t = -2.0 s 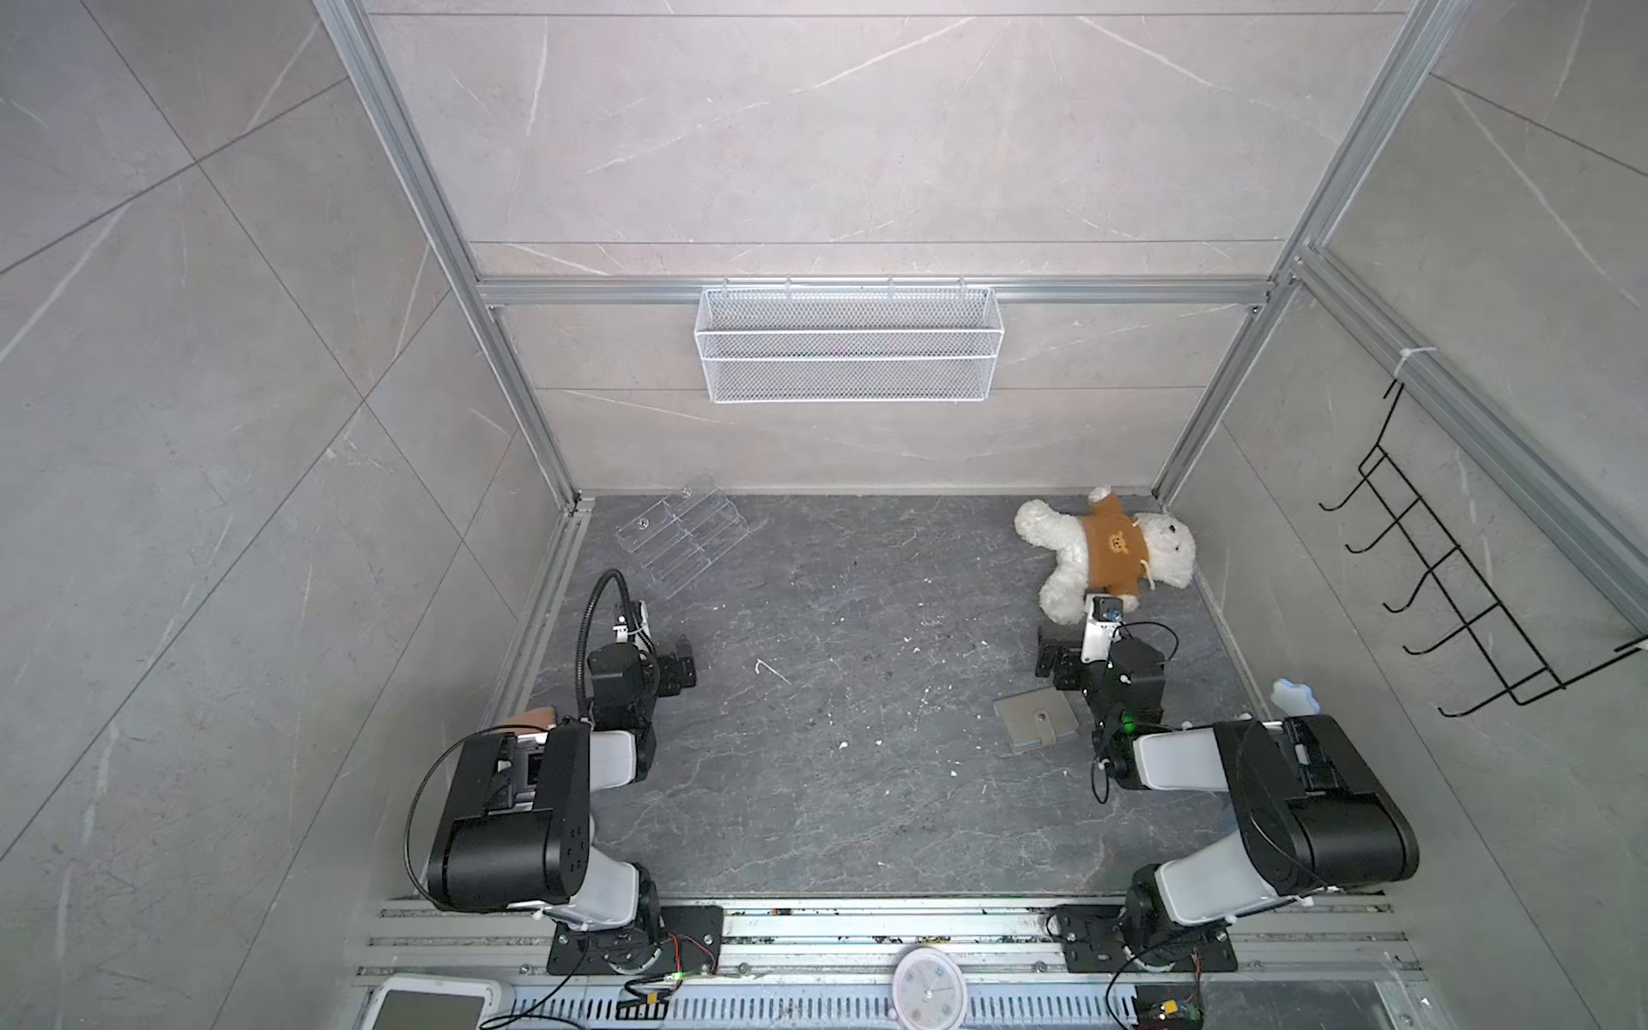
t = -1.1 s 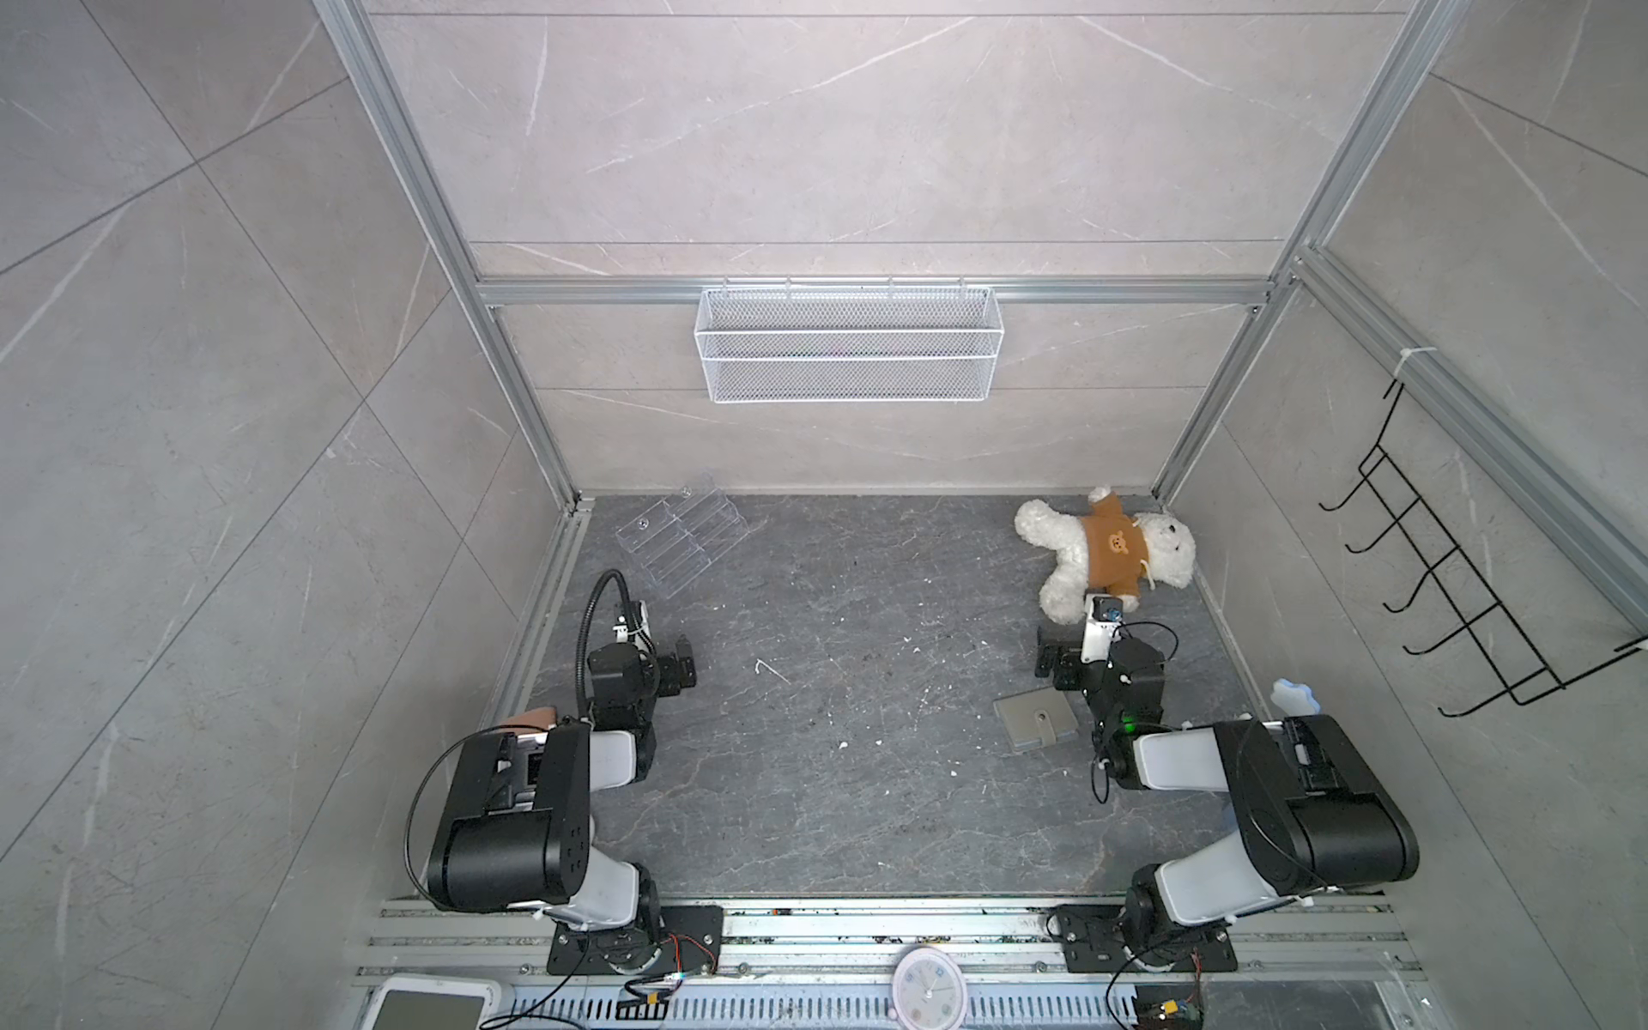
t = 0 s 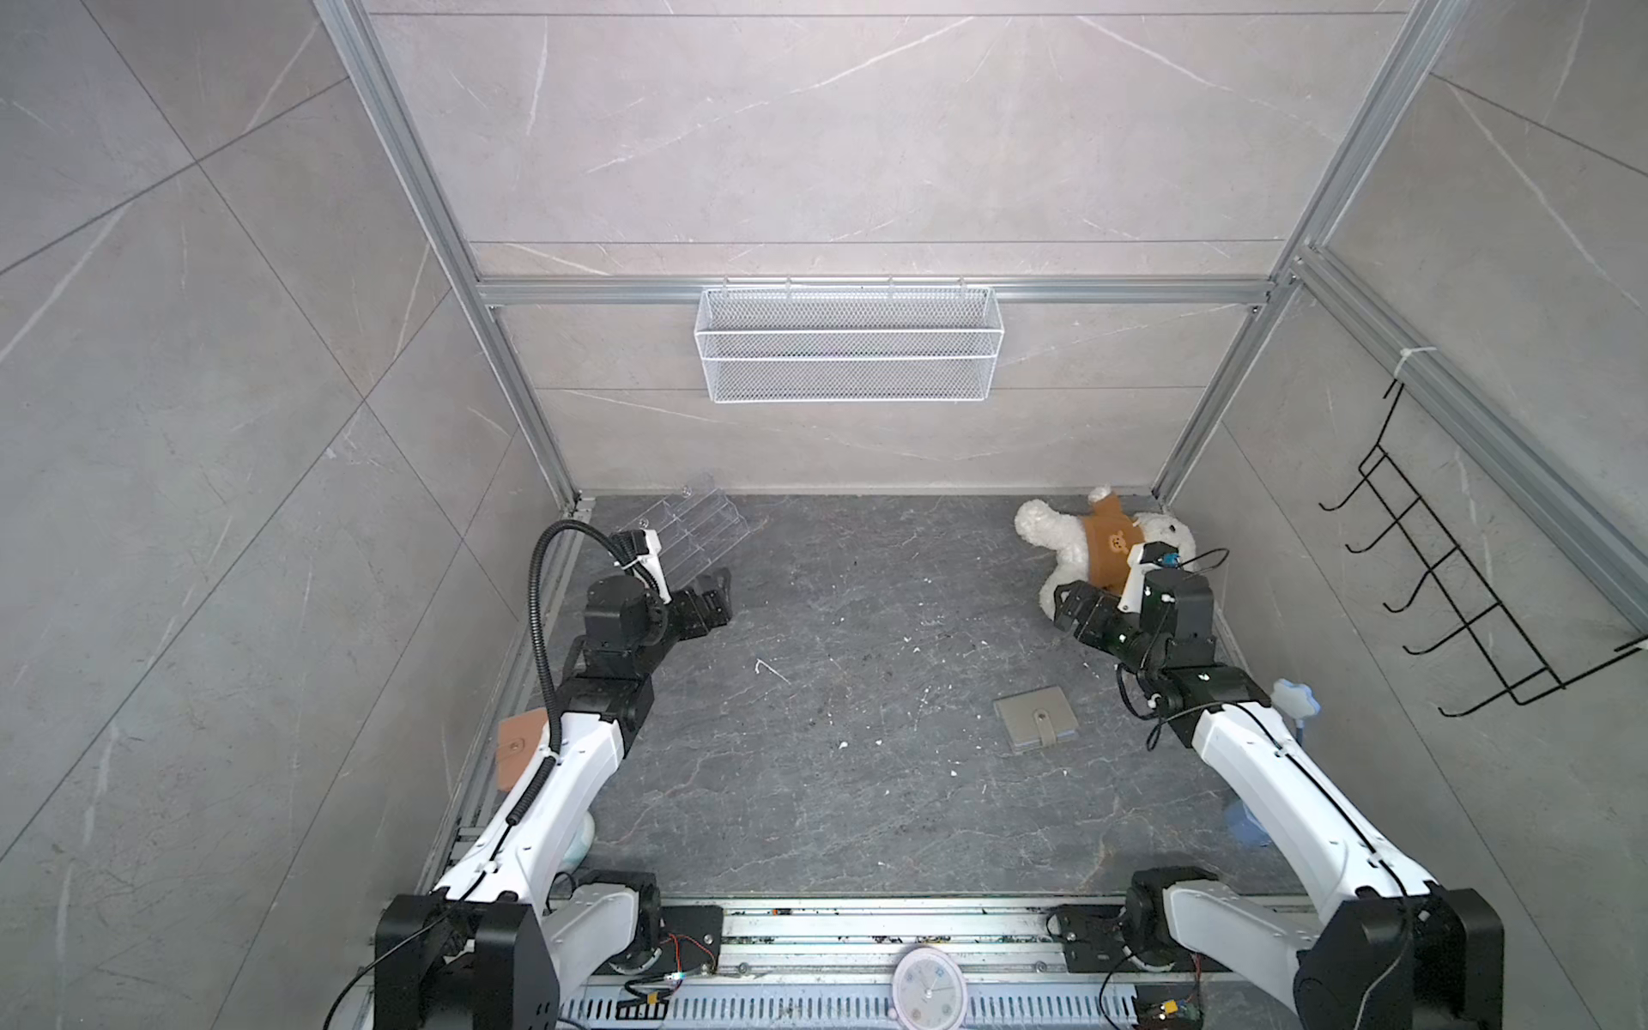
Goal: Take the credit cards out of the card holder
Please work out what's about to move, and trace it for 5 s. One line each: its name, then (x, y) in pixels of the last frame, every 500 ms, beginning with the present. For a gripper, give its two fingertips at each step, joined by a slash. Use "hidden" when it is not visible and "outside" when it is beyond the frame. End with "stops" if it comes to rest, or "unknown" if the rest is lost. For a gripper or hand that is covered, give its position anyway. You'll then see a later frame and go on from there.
grey card holder: (1038, 718) (1038, 718) (1034, 718) (1018, 710) (991, 698) (970, 688) (964, 690) (957, 694) (937, 699) (924, 701) (922, 703)
robot's left gripper: (670, 587)/(728, 574) (805, 648)/(852, 642) (912, 651)/(952, 651) (923, 659)/(959, 658) (936, 669)/(971, 667) (944, 671)/(976, 669) (956, 693)/(968, 690) (954, 692)/(957, 692) (926, 684)/(929, 684) (920, 700)/(923, 700) (918, 704)/(922, 704)
robot's right gripper: (1058, 590)/(1112, 612) (1064, 693)/(1106, 727) (1061, 712)/(1083, 740) (1054, 708)/(1061, 719) (1030, 696)/(1037, 702) (1006, 677)/(1014, 682) (998, 675)/(1006, 680) (988, 658)/(1009, 670) (962, 648)/(998, 659) (932, 699)/(965, 704) (931, 707)/(951, 710)

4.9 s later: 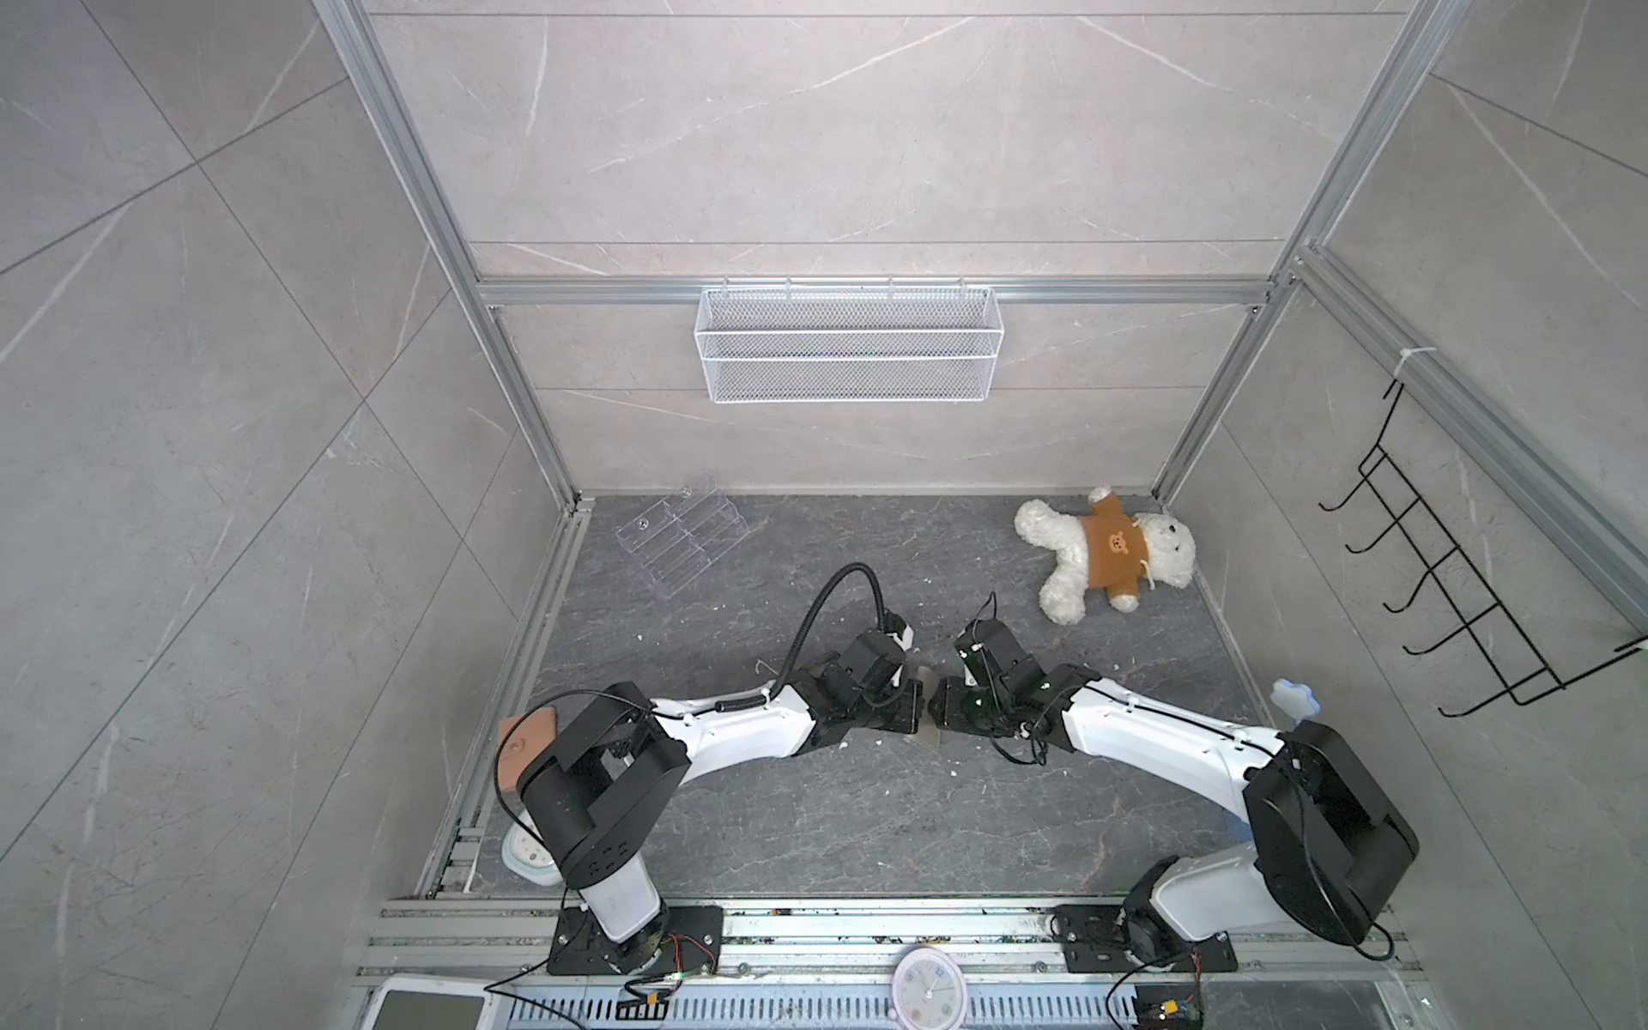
grey card holder: (922, 703) (922, 703) (922, 704) (921, 709) (919, 714) (917, 715) (915, 716) (913, 717) (908, 720) (892, 729) (864, 740)
robot's left gripper: (920, 705)/(924, 705) (917, 703)/(920, 704) (914, 703)/(918, 703) (896, 709)/(913, 710) (885, 690)/(923, 692) (904, 669)/(943, 680) (908, 675)/(941, 690) (898, 683)/(936, 702) (902, 683)/(935, 699) (893, 697)/(911, 707) (867, 708)/(879, 714)
robot's right gripper: (931, 707)/(958, 712) (934, 707)/(936, 707) (953, 711)/(955, 712) (975, 715)/(976, 716) (969, 700)/(996, 704) (962, 691)/(971, 693) (948, 721)/(949, 721) (941, 725)/(943, 725) stops

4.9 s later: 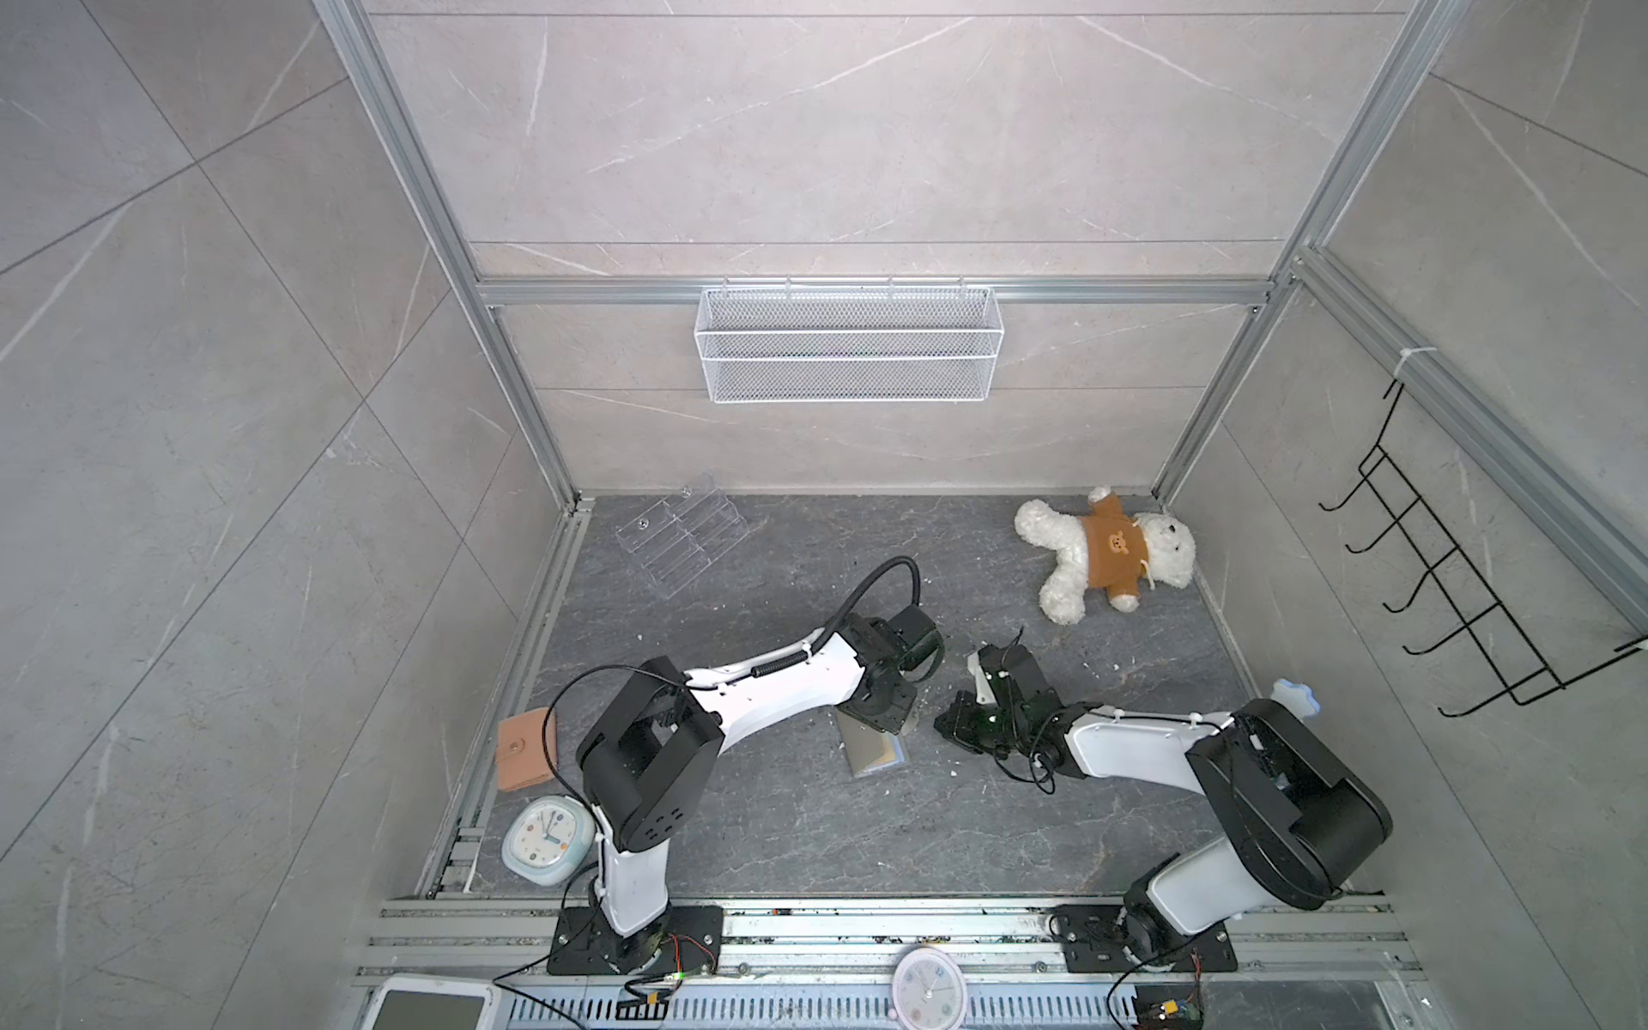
grey card holder: (868, 739) (851, 742) (827, 742) (823, 742) (826, 744) (816, 744) stops
robot's left gripper: (867, 707)/(881, 714) (849, 719)/(855, 722) (841, 717)/(843, 717) (833, 711)/(835, 712) (823, 713)/(824, 713) (803, 715)/(805, 715) (768, 729)/(770, 729) stops
robot's right gripper: (936, 725)/(937, 725) (915, 718)/(916, 719) (853, 744)/(855, 744) (846, 748)/(852, 750) (857, 739)/(867, 742) (859, 738)/(870, 741) (859, 738)/(870, 741) (855, 737)/(868, 740) (844, 722)/(867, 728) (837, 736)/(862, 743) (828, 730)/(852, 738)

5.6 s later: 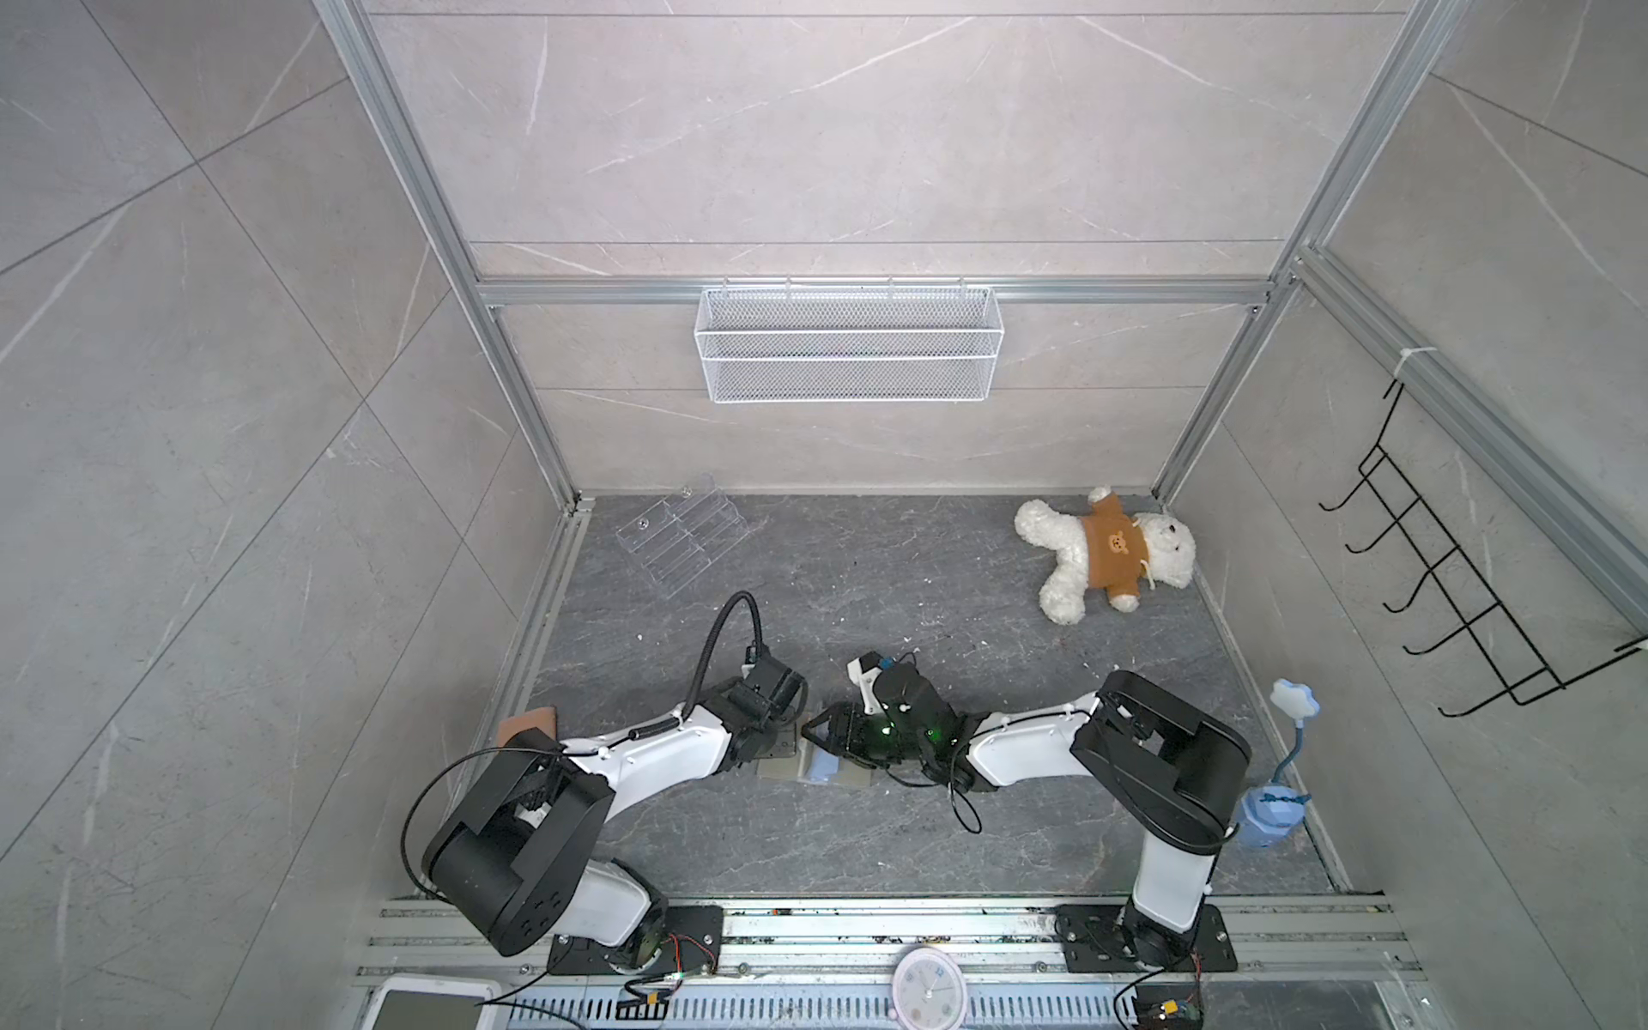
robot's left gripper: (770, 736)/(772, 736) (791, 746)/(793, 746) (794, 749)/(795, 749) (794, 749)/(795, 749) (794, 750)/(796, 750) (796, 752)/(797, 752) (789, 763)/(794, 762) (770, 782)/(802, 766) (795, 785)/(818, 764) (802, 772)/(811, 763) (806, 767)/(808, 766)
robot's right gripper: (803, 732)/(823, 741) (794, 725)/(812, 735) (839, 707)/(863, 715) (876, 748)/(897, 752) (870, 744)/(885, 748) (842, 742)/(850, 744) (823, 741)/(843, 744) (853, 731)/(866, 730) (864, 751)/(871, 750) stops

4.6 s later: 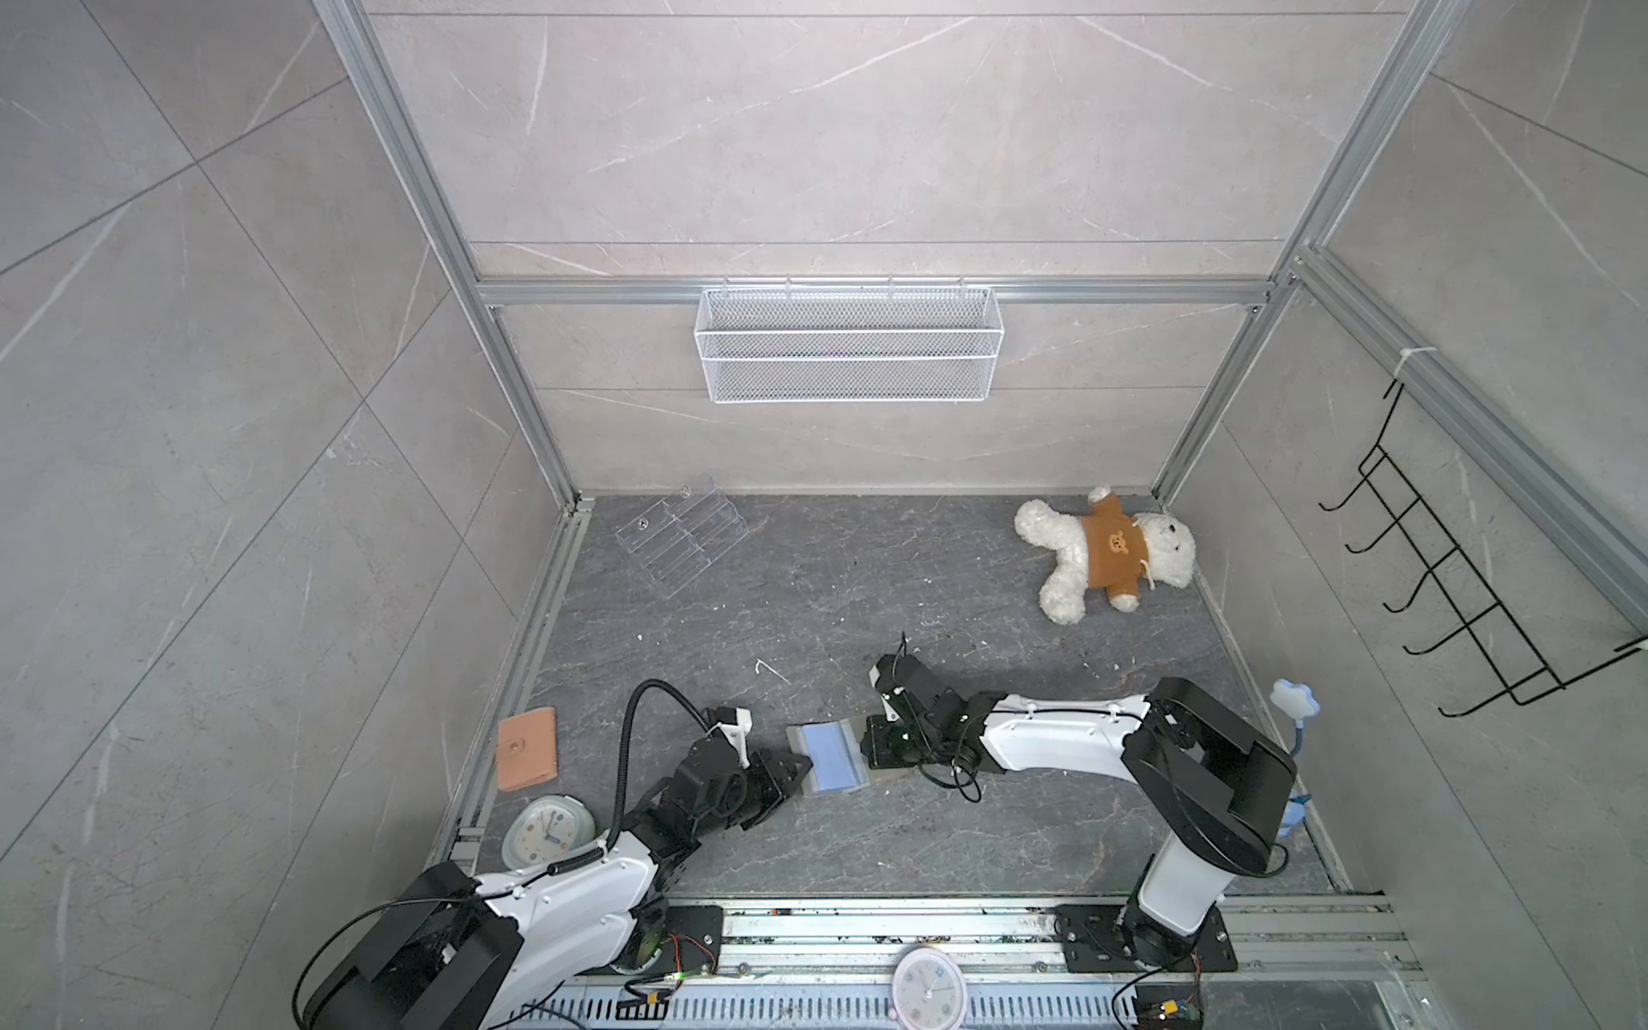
robot's right gripper: (861, 748)/(868, 748) (854, 748)/(870, 747) (810, 740)/(867, 729) (816, 766)/(871, 751) (826, 760)/(879, 747) (846, 743)/(900, 731) (813, 773)/(865, 756) (821, 763)/(872, 749) (859, 739)/(912, 729) (813, 772)/(863, 754) (817, 766)/(867, 750)

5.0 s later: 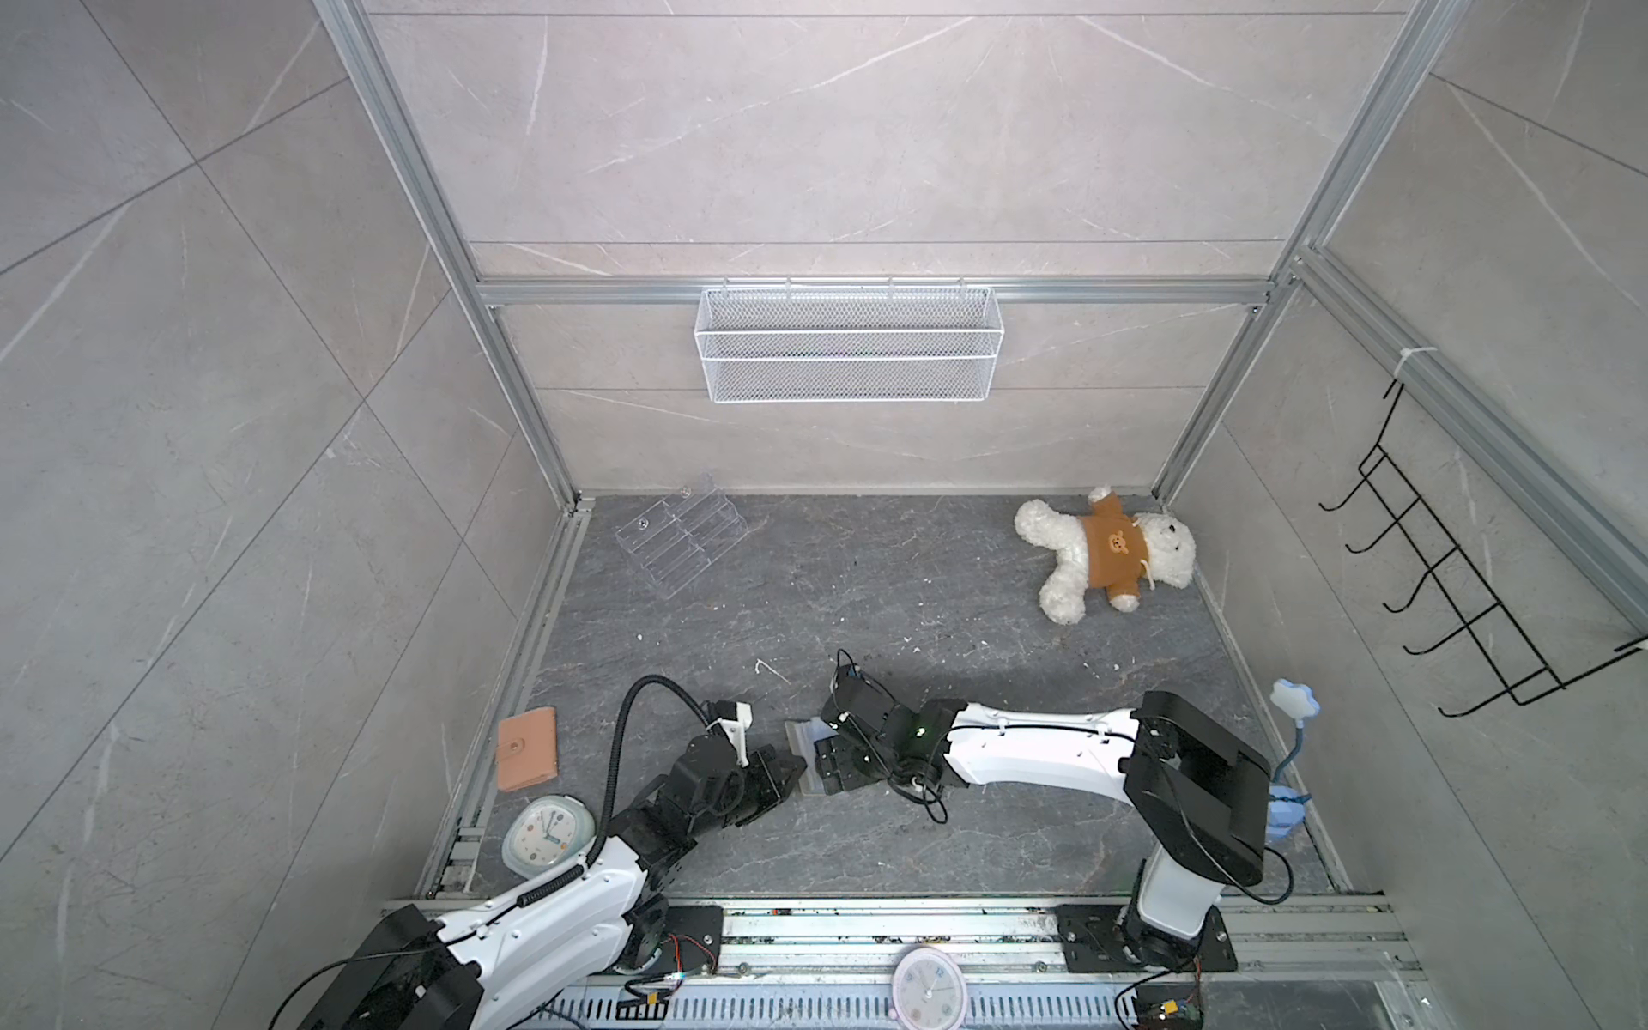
robot's left gripper: (803, 766)/(804, 765) (804, 765)/(805, 764) (804, 765)/(805, 764) (803, 765)/(804, 764) (804, 765)/(805, 765) (804, 766)/(805, 765) (800, 761)/(801, 761) (771, 731)/(795, 722) (810, 767)/(830, 756) (823, 755)/(835, 745) (827, 749)/(832, 745)
robot's right gripper: (819, 765)/(868, 750) (876, 743)/(925, 736) (818, 764)/(868, 748) (811, 769)/(860, 753) (857, 742)/(904, 734) (865, 741)/(910, 734) (861, 739)/(879, 737) (863, 739)/(870, 739) stops

